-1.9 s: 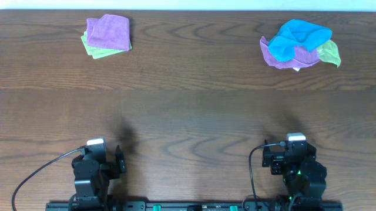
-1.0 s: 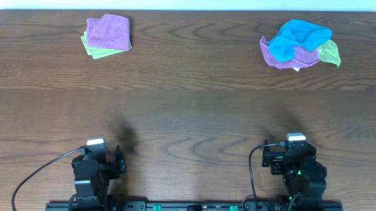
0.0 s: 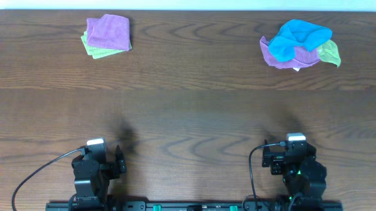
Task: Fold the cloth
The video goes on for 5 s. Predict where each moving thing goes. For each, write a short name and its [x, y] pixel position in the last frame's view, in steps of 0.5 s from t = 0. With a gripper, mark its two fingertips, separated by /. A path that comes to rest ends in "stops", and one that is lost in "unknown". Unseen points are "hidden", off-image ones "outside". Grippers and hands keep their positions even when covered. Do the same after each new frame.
blue cloth: [298, 38] [298, 38] [298, 38] [298, 38] [298, 38] [297, 39] [295, 39] [293, 40] [289, 43] [283, 45] [272, 59]
robot's right gripper: [266, 141]/[298, 139] [278, 116]/[314, 116] [305, 46]/[341, 51] [297, 35]/[327, 40] [293, 35]/[321, 40] [289, 31]/[312, 44] [289, 33]/[305, 44] [295, 40]/[297, 41] [289, 46]/[289, 46] [284, 42]/[284, 42] [262, 55]/[262, 55]

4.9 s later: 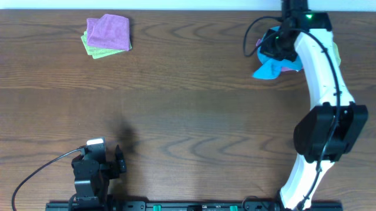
blue cloth: [277, 56] [251, 73] [227, 88] [205, 97] [187, 98] [181, 95] [193, 87] stops
robot's right gripper: [268, 54]/[268, 54] [234, 63]/[234, 63] [220, 80]/[220, 80] [201, 82]/[201, 82] [176, 86]/[176, 86] [212, 57]/[239, 57] [214, 62]/[243, 65] [203, 75]/[226, 76] [204, 82]/[221, 82] [203, 78]/[219, 79] [204, 80]/[219, 80]

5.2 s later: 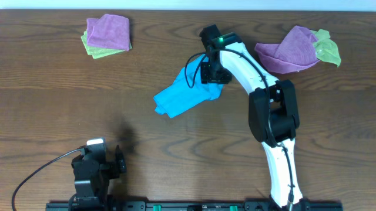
blue cloth: [193, 87] [192, 88] [194, 88] [209, 89] [233, 76] [218, 65] [203, 61] [194, 59] stops
robot's right gripper: [207, 83]/[217, 83] [214, 87]/[214, 87] [219, 78]/[219, 78] [227, 72]/[227, 72] [246, 59]/[246, 59] [224, 43]/[224, 43] [171, 47]/[190, 40] [183, 63]/[205, 56] [200, 66]/[216, 63] [197, 74]/[210, 71] [199, 77]/[203, 76]

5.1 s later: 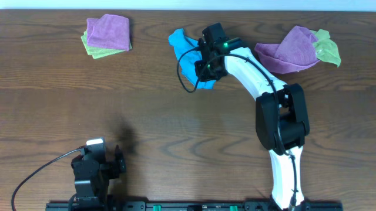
blue cloth: [194, 60] [188, 71] [182, 81] stops
robot's left gripper: [88, 152]/[117, 148] [88, 152]/[117, 148] [88, 151]/[118, 147] [98, 140]/[127, 140] [111, 117]/[139, 114] [138, 116]/[157, 104] [142, 114]/[159, 102] [148, 114]/[164, 104] [154, 106]/[154, 106] stops
robot's right gripper: [200, 77]/[201, 77] [171, 93]/[171, 93] [136, 116]/[150, 108] [165, 81]/[182, 75] [191, 87]/[208, 83] [201, 105]/[215, 105] [204, 100]/[217, 101] [203, 100]/[216, 101] [203, 100]/[216, 101] [203, 109]/[215, 110] [199, 105]/[208, 107]

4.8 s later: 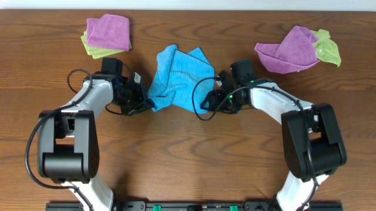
blue cloth: [182, 80] [182, 80] [184, 84] [189, 93] [187, 76] [184, 62] [185, 47] [189, 55] [190, 79] [185, 99] [186, 114]
robot's left gripper: [153, 106]/[153, 106] [154, 106]/[155, 106] [143, 109]/[144, 109] [146, 108]/[147, 107] [143, 64]/[144, 63] [140, 44]/[141, 44] [141, 28]/[141, 28] [154, 53]/[155, 52] [149, 85]/[150, 85] [148, 110]/[148, 110] [149, 136]/[149, 136]
robot's right gripper: [201, 106]/[212, 108] [202, 108]/[202, 108] [219, 100]/[219, 100] [222, 97]/[222, 97] [225, 66]/[225, 66] [226, 47]/[226, 47] [228, 26]/[228, 26] [231, 46]/[231, 46] [228, 74]/[228, 74] [228, 97]/[228, 97] [231, 125]/[231, 125]

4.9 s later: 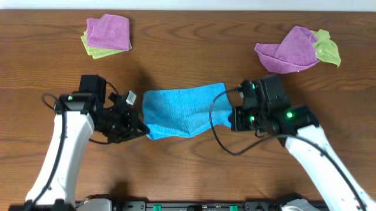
blue cloth: [186, 111] [187, 124] [186, 121] [185, 114] [185, 111] [186, 109] [186, 108] stops
robot's left gripper: [148, 132]/[149, 132] [151, 159]/[151, 159] [152, 147]/[152, 147] [147, 118]/[147, 118] [145, 108]/[146, 108] [141, 104]/[141, 104] [141, 100]/[141, 100] [140, 100]/[141, 98] [135, 102]/[143, 96] [138, 97]/[138, 97] [147, 100]/[148, 99]
robot's right gripper: [230, 120]/[230, 120] [227, 145]/[227, 145] [224, 135]/[224, 135] [224, 115]/[224, 115] [223, 102]/[223, 102] [220, 98]/[220, 98] [220, 93]/[220, 93] [220, 95]/[221, 95] [211, 96]/[227, 96] [216, 98]/[239, 102] [222, 101]/[242, 113]

